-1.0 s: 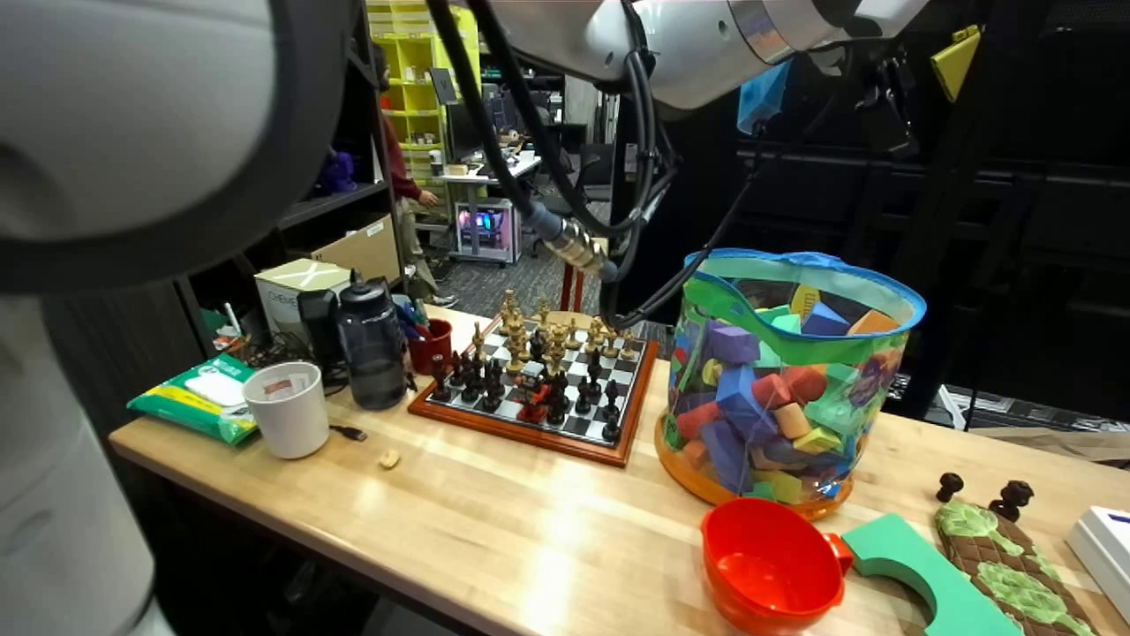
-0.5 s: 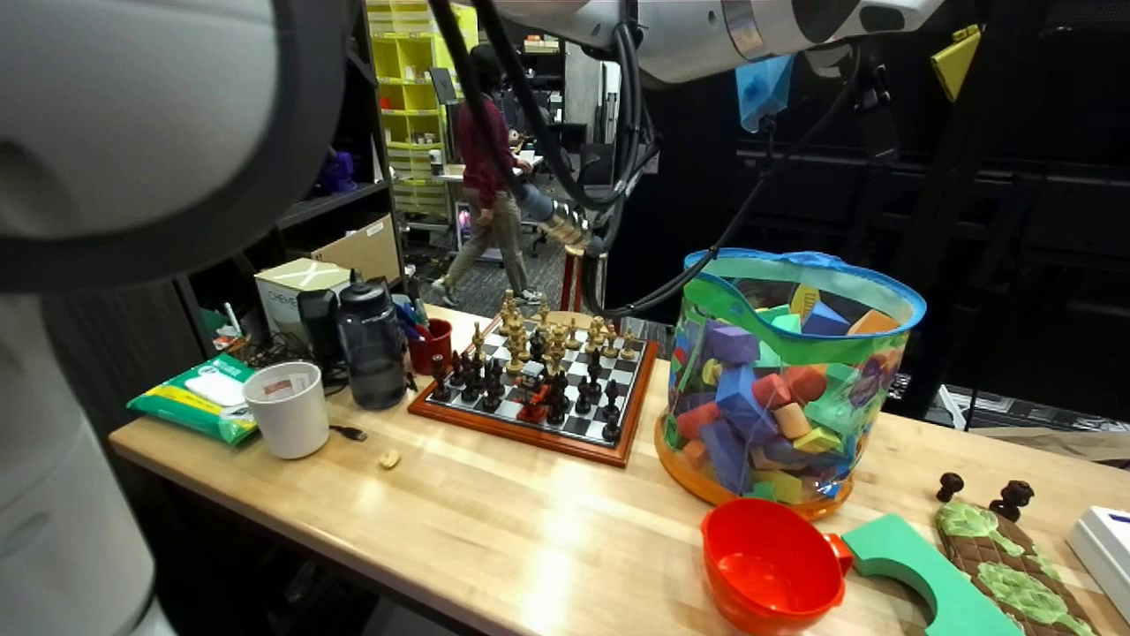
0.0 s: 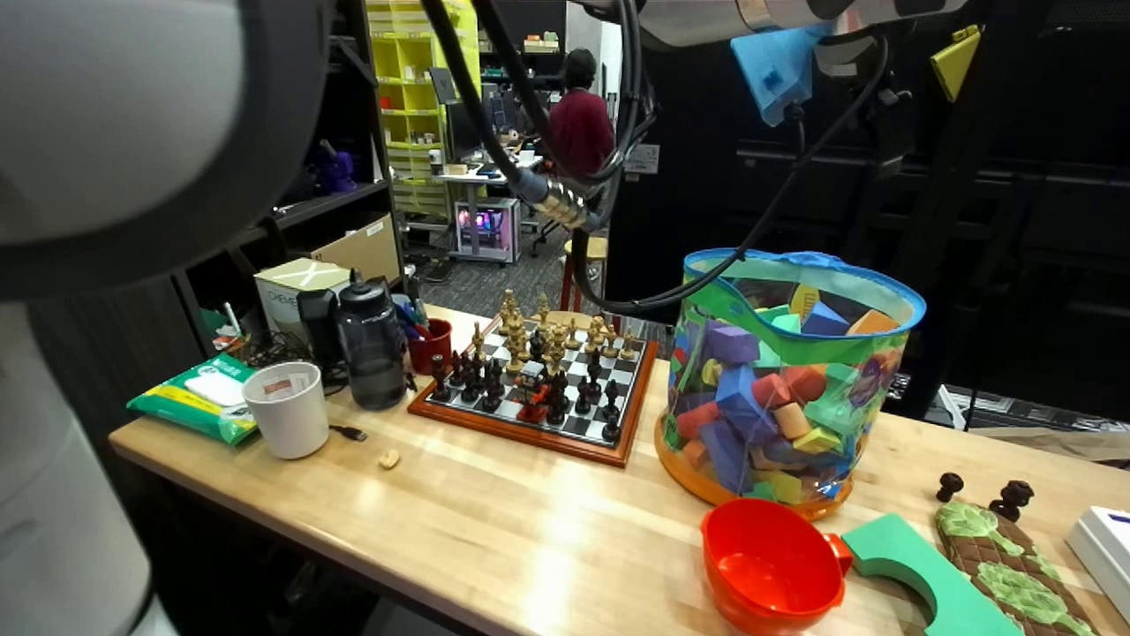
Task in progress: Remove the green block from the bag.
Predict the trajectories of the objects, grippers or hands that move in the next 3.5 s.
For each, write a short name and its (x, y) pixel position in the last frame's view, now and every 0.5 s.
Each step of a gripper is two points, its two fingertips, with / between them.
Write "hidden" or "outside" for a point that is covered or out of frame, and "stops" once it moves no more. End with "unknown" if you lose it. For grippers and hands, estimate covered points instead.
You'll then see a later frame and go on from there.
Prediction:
black two-finger robot gripper: (888, 175)/(858, 150) (873, 190)/(829, 157) (859, 206)/(804, 169) (849, 213)/(790, 176) stops

